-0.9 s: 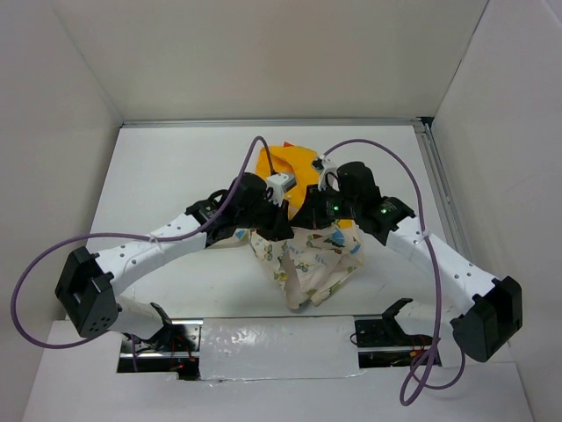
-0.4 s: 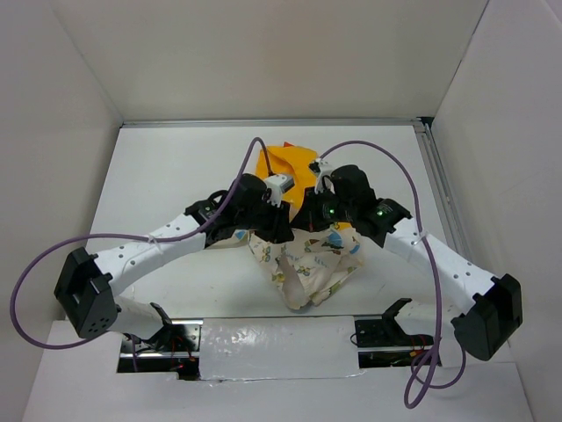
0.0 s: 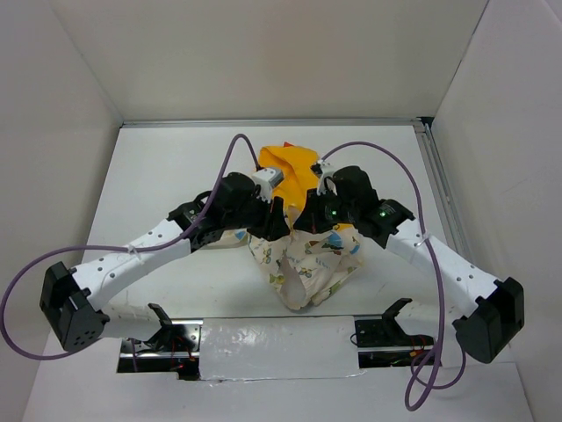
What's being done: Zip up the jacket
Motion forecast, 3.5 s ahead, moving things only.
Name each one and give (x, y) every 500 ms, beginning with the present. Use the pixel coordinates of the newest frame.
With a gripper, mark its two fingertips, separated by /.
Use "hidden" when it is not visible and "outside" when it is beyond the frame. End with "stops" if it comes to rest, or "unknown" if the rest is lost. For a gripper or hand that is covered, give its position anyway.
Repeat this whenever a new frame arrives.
robot's left gripper: (279, 225)/(290, 231) (279, 230)/(290, 236) (291, 234)/(291, 234) (285, 241)/(285, 241) (279, 262)/(279, 262) (265, 286)/(275, 289) (248, 245)/(274, 246) (182, 177)/(208, 163)
robot's right gripper: (294, 226)/(294, 226) (294, 226)/(294, 226) (297, 221)/(297, 221) (295, 207)/(295, 207) (315, 177)/(315, 177) (326, 122)/(336, 122) (343, 102)/(372, 108) (398, 153)/(426, 171)

